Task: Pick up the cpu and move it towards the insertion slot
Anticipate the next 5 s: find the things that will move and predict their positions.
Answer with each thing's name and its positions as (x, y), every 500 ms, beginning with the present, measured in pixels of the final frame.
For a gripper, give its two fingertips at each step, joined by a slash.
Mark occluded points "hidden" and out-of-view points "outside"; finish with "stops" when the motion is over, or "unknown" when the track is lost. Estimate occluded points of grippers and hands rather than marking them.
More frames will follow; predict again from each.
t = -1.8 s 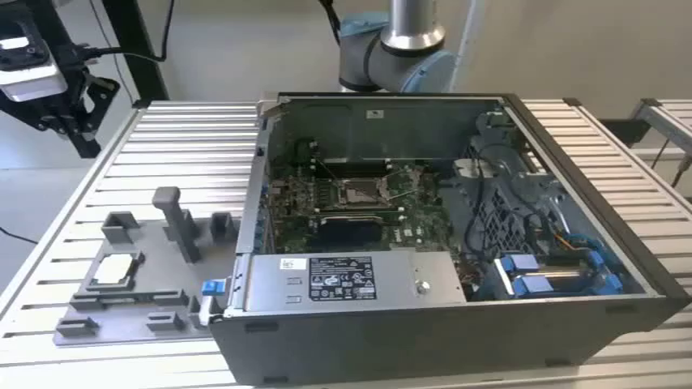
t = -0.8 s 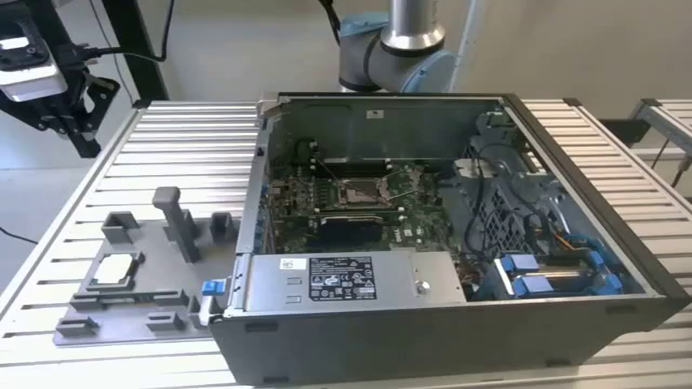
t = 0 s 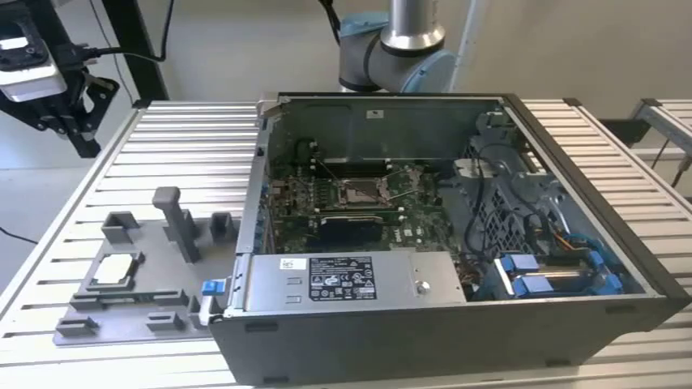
black two-finger gripper: (86, 156)/(93, 155) (84, 157)/(90, 156) (74, 164)/(81, 163) (67, 168)/(74, 167) (53, 167)/(82, 166) (42, 166)/(91, 165) (39, 166)/(93, 164) (39, 168)/(94, 166) (41, 170)/(95, 168) (43, 173)/(97, 171) (45, 177)/(99, 175)

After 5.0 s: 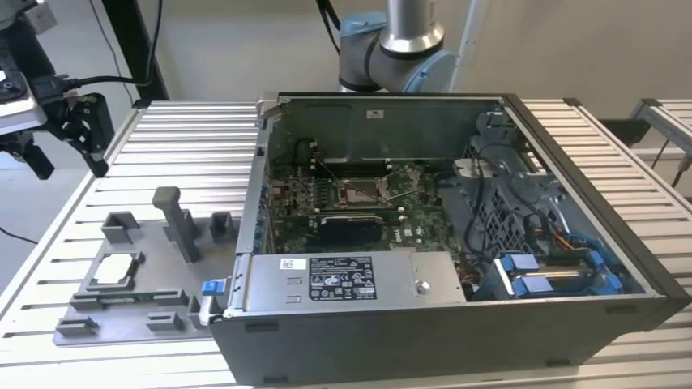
black two-finger gripper: (45, 177)/(99, 175) (48, 181)/(101, 178) (51, 184)/(103, 182) (53, 187)/(105, 185) (55, 190)/(107, 188) (58, 193)/(109, 191) (60, 197)/(110, 194) (63, 200)/(112, 197) (65, 204)/(114, 201) (67, 207)/(115, 205) (70, 211)/(117, 209)

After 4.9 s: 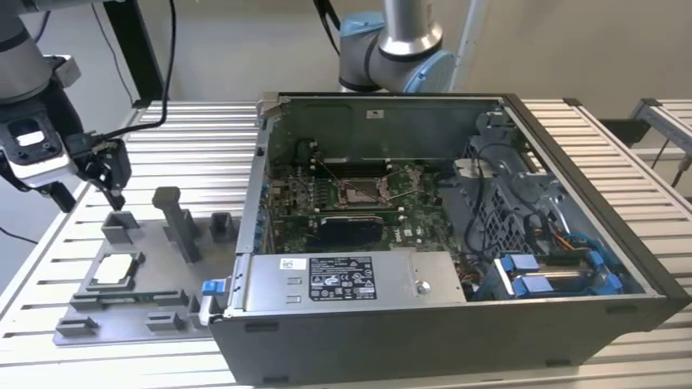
black two-finger gripper: (69, 211)/(117, 209) (72, 214)/(119, 212) (74, 217)/(121, 215) (76, 220)/(123, 218) (76, 227)/(123, 225) (77, 234)/(123, 232) (77, 241)/(124, 238) (79, 245)/(126, 243) (82, 250)/(128, 247) (84, 255)/(129, 253) (86, 259)/(131, 257)

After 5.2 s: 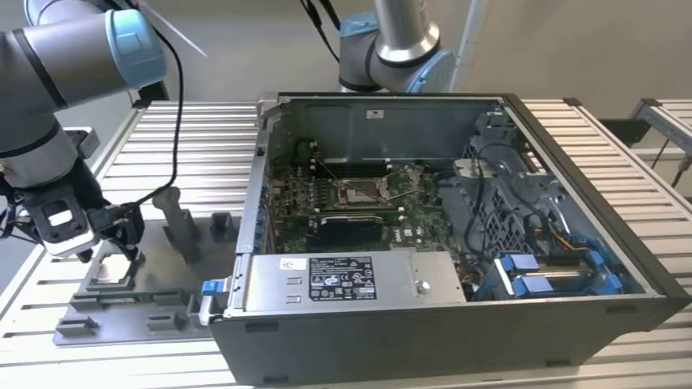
silver square CPU: (115, 269) (115, 269) (115, 269) (115, 269) (115, 269) (115, 269) (115, 269) (115, 269) (112, 267) (107, 261) (99, 252)
black two-finger gripper: (86, 260)/(132, 258) (88, 264)/(132, 262) (89, 267)/(133, 265) (90, 270)/(134, 268) (91, 272)/(135, 270) (92, 272)/(135, 270) (92, 272)/(135, 270) (95, 272)/(133, 270) (94, 270)/(130, 268) (90, 264)/(126, 262) (83, 255)/(119, 253)

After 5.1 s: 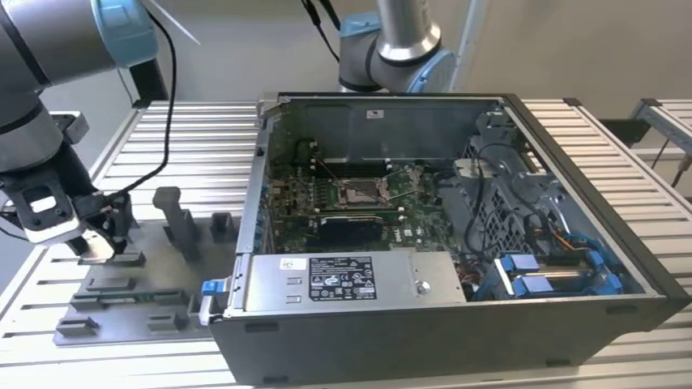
silver square CPU: (97, 250) (88, 239) (80, 228) (71, 216) (63, 204) (55, 193) (49, 185) (43, 177) (37, 169) (40, 165) (50, 165)
black two-finger gripper: (81, 253)/(118, 251) (72, 242)/(111, 240) (64, 231)/(103, 229) (55, 219)/(95, 217) (45, 207)/(87, 205) (36, 196)/(80, 194) (30, 187)/(75, 186) (24, 179)/(69, 178) (18, 171)/(64, 170) (20, 168)/(67, 166) (30, 167)/(76, 166)

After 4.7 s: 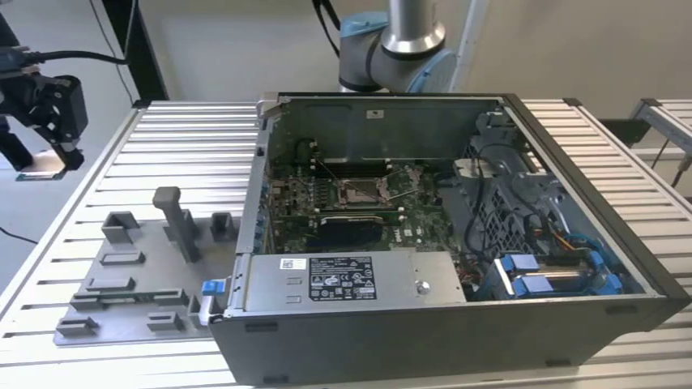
silver square CPU: (43, 165) (54, 165) (66, 164) (78, 164) (88, 164) (98, 163) (108, 163) (118, 162) (130, 162) (154, 161) (168, 161)
black two-finger gripper: (24, 168)/(70, 166) (34, 167)/(80, 166) (46, 166)/(92, 165) (58, 166)/(104, 165) (69, 166)/(114, 165) (79, 165)/(123, 164) (89, 165)/(133, 164) (98, 165)/(142, 164) (111, 165)/(154, 164) (134, 165)/(177, 164) (148, 164)/(190, 163)

